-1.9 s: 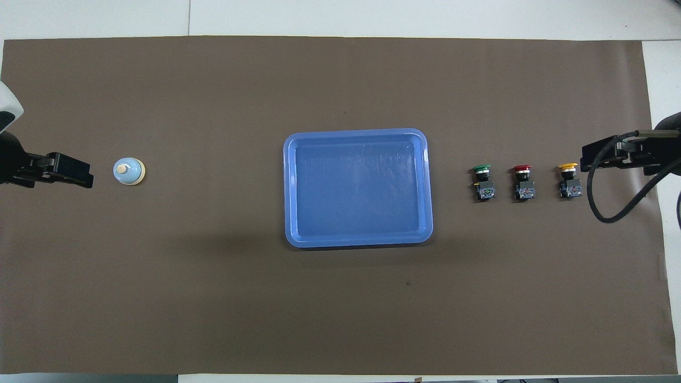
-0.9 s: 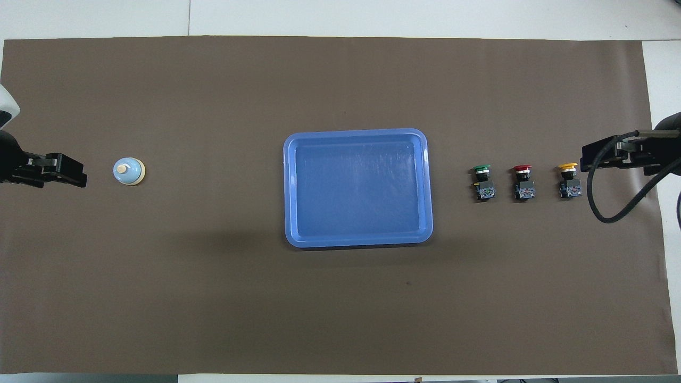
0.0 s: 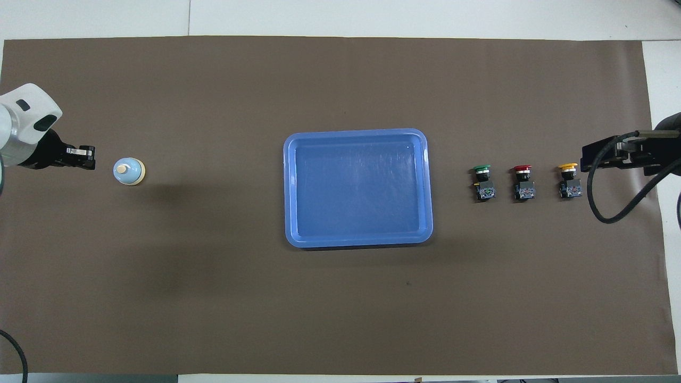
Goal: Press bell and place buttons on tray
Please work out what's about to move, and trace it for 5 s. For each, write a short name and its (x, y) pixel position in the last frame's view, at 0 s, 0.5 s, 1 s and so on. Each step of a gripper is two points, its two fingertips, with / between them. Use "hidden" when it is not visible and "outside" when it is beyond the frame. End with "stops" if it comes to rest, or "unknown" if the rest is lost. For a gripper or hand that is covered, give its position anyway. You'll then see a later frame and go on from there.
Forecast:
robot's left gripper: (87, 163)/(87, 163) (111, 166)/(111, 166) (118, 171)/(118, 171) (107, 169)/(101, 169) (93, 187)/(46, 186) (99, 202)/(47, 202) (95, 203)/(43, 204) (98, 203)/(45, 204) (91, 196)/(36, 197) stops
robot's right gripper: (645, 168)/(585, 165) (645, 168)/(585, 165) (645, 168)/(585, 165) (645, 168)/(585, 165) (645, 168)/(585, 165) (645, 168)/(585, 165) (646, 168)/(586, 165) (666, 170)/(608, 169) (642, 159)/(589, 163) (633, 154)/(584, 160) (633, 147)/(586, 152)

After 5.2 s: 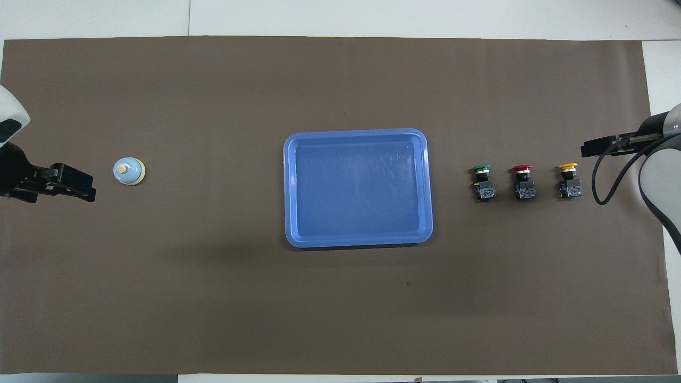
yellow push button: (569, 181) (569, 181) (569, 181) (569, 181) (569, 181) (568, 170) (505, 163) (417, 171) hidden (401, 195) (401, 195)
robot's right gripper: (630, 146)/(585, 151) (609, 142)/(567, 146) (598, 153)/(558, 157) (591, 166)/(555, 170) (583, 172)/(550, 175) (568, 170)/(556, 172) (522, 146)/(508, 147) (417, 174)/(403, 172) (407, 190)/(391, 186) (465, 174)/(424, 171) (553, 171)/(512, 172)

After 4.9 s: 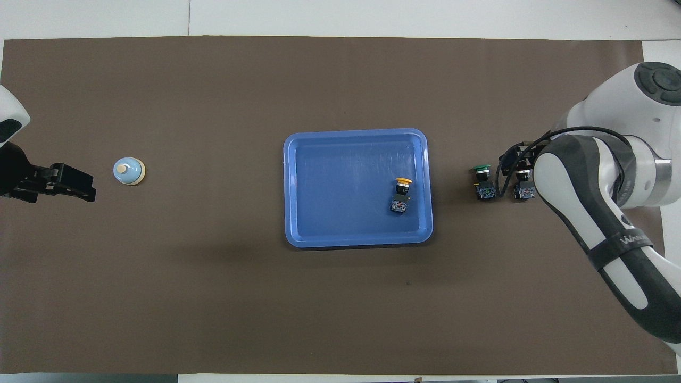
red push button: (524, 183) (524, 183) (524, 183) (522, 179) (443, 179) hidden (372, 196) stops
robot's right gripper: (543, 170)/(502, 171) (554, 179)/(517, 181) (543, 189)/(507, 191) (529, 190)/(514, 191) (460, 186)/(443, 184) (377, 207)/(361, 204) (390, 206)/(362, 200) (469, 178)/(428, 175) (499, 188)/(461, 191) (502, 185)/(465, 190) (491, 186)/(475, 187)

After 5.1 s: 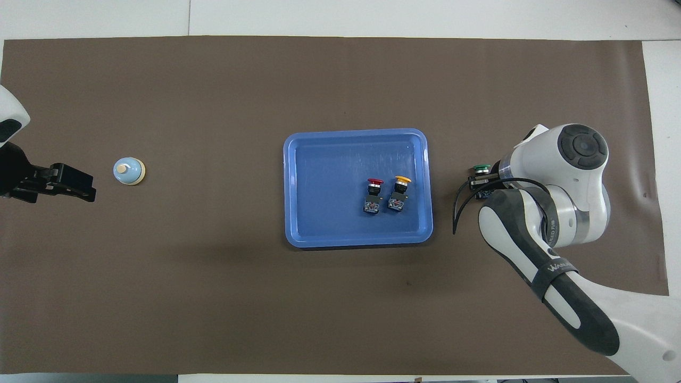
green push button: (482, 183) (426, 174) (345, 185) stops
robot's right gripper: (490, 185)/(475, 187) (437, 178)/(419, 176) (354, 193)/(338, 190) (359, 196)/(331, 190) (410, 174)/(368, 167) (584, 146)/(530, 152) (640, 158)/(586, 161) (649, 163)/(593, 168) (646, 174)/(590, 180) stops

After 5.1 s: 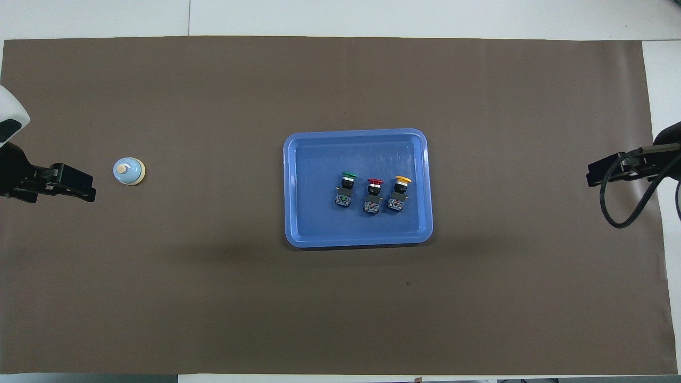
robot's left gripper: (86, 194)/(31, 197) (81, 182)/(54, 184) (84, 165)/(84, 165) (101, 158)/(101, 158) (120, 171)/(119, 171) (110, 162)/(100, 164) (89, 174)/(40, 181) (91, 196)/(39, 201) (86, 200)/(32, 205) (91, 198)/(35, 202) (85, 195)/(30, 199)

